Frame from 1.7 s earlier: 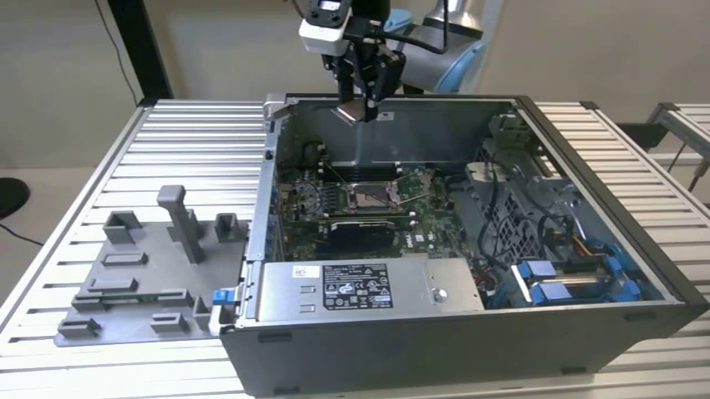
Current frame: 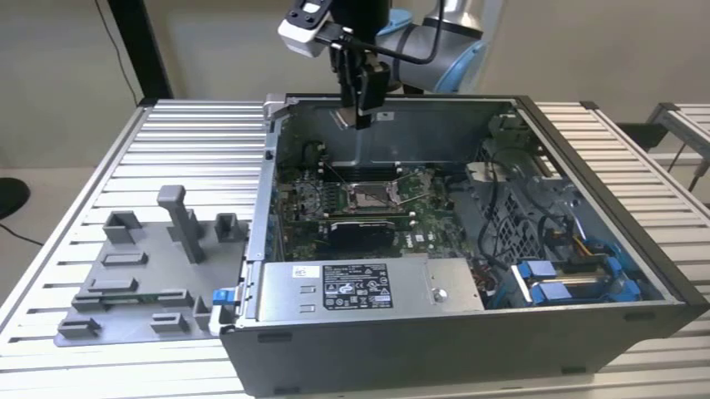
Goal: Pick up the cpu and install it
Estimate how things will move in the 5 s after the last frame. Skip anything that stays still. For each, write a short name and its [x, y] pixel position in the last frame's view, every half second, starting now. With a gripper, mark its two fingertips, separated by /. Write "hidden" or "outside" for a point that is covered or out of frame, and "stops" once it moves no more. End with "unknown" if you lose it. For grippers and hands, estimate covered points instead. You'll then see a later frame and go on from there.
square CPU chip: [352, 116] [351, 118] [351, 120] [351, 122] [352, 123] [352, 123] [354, 123] [357, 124] [363, 126] [370, 128] [373, 130]
gripper: [356, 119]/[356, 119] [351, 121]/[351, 121] [350, 122]/[350, 122] [350, 124]/[350, 124] [352, 125]/[352, 125] [353, 126]/[353, 126] [354, 126]/[354, 126] [358, 127]/[358, 127] [363, 128]/[363, 128] [369, 130]/[369, 130] [373, 132]/[373, 132]

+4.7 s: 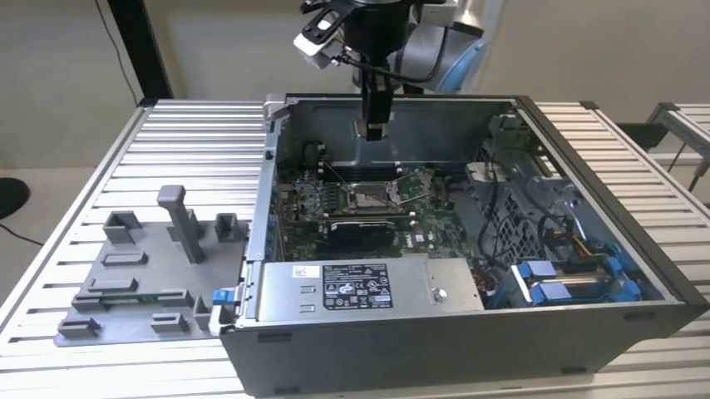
square CPU chip: [372, 129] [374, 131] [376, 133] [376, 136] [376, 138] [376, 141] [376, 143] [375, 146] [374, 148] stops
gripper: [370, 131]/[370, 131] [374, 132]/[374, 132] [375, 135]/[375, 135] [375, 138]/[375, 138] [375, 140]/[375, 140] [375, 143]/[375, 143] [374, 144]/[374, 144] [374, 145]/[374, 145] [373, 149]/[373, 149] [372, 152]/[372, 152] [372, 156]/[372, 156]

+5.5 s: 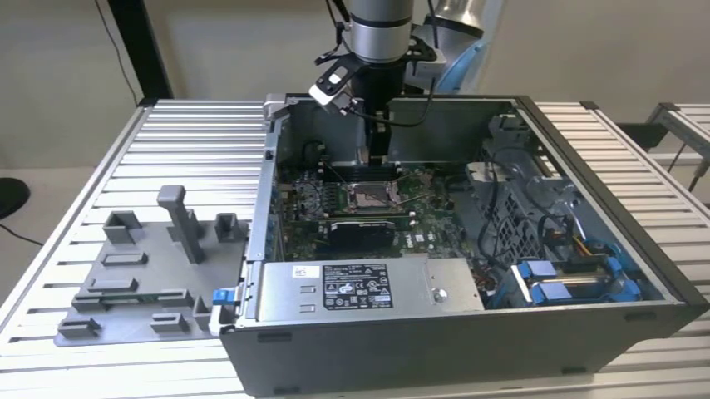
square CPU chip: [374, 155] [374, 155] [374, 155] [374, 155] [373, 158] [373, 160] [372, 163] [371, 167] [371, 170] stops
gripper: [371, 157]/[371, 157] [371, 158]/[371, 158] [371, 158]/[371, 158] [371, 158]/[371, 158] [371, 158]/[371, 158] [371, 161]/[371, 161] [371, 165]/[371, 165] [370, 169]/[370, 169] [370, 172]/[370, 172] stops

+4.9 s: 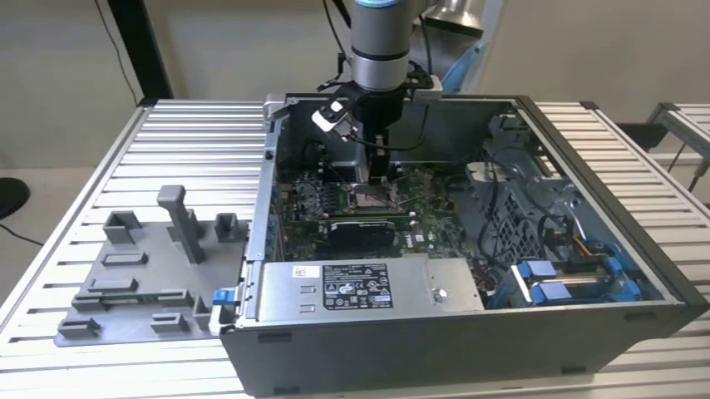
square CPU chip: [372, 174] [372, 176] [372, 179] [373, 182] [373, 185] [373, 187] stops
gripper: [371, 176]/[371, 176] [372, 179]/[372, 179] [372, 181]/[372, 181] [371, 185]/[371, 185] [371, 188]/[371, 188] stops

